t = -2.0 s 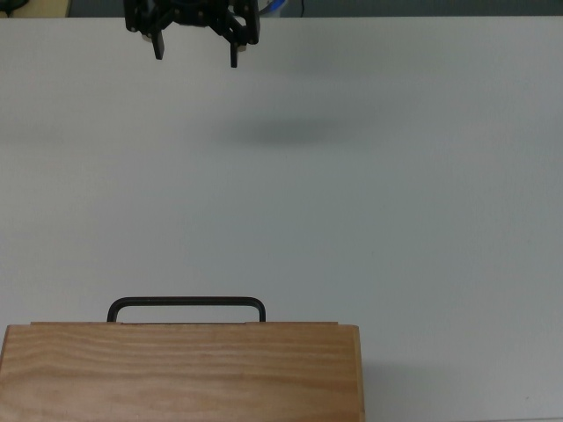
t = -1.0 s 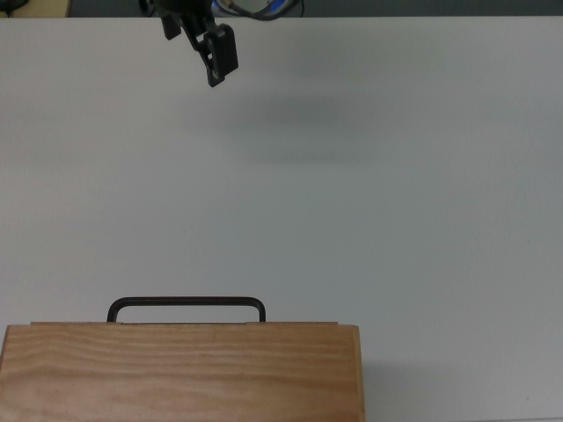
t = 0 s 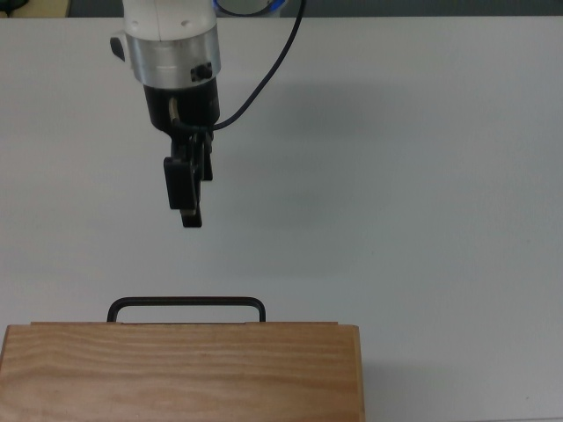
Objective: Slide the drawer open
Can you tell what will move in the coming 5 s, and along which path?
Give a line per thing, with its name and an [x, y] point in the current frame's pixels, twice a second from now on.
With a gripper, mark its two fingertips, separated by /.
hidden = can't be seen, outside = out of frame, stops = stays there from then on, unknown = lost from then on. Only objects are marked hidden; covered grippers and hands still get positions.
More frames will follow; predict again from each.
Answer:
wooden drawer with black handle: [185, 362] [185, 362] [185, 362] [185, 362] [185, 362] [185, 361] [186, 356] [186, 345] [188, 328] [190, 311] [192, 295]
gripper: [206, 177]/[194, 220] [193, 240]/[174, 272] [195, 278]/[176, 302] [195, 299]/[188, 309] [192, 304]/[190, 308] [192, 304]/[190, 307] [193, 295]/[191, 299] [195, 279]/[193, 283] [197, 253]/[196, 257] [199, 227]/[198, 231] [200, 206]/[199, 211]

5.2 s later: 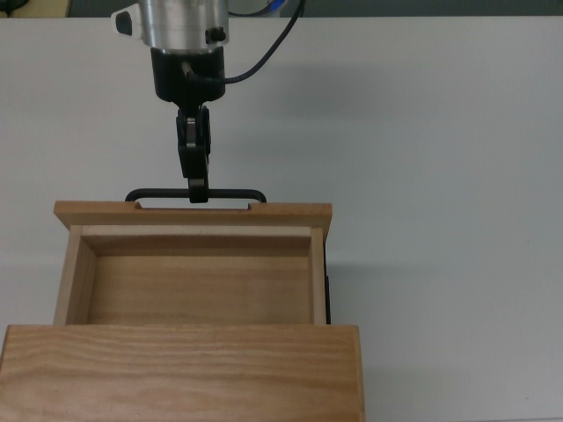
wooden drawer with black handle: [193, 289] [195, 255] [199, 238] [200, 232] stops
gripper: [200, 198]/[200, 204] [200, 166]/[200, 173] [189, 127]/[189, 135] [190, 88]/[191, 96] [184, 53]/[193, 70] [172, 32]/[222, 58] [156, 27]/[220, 32] [146, 48]/[212, 47] [170, 53]/[235, 52] [180, 53]/[245, 57] [180, 54]/[245, 59]

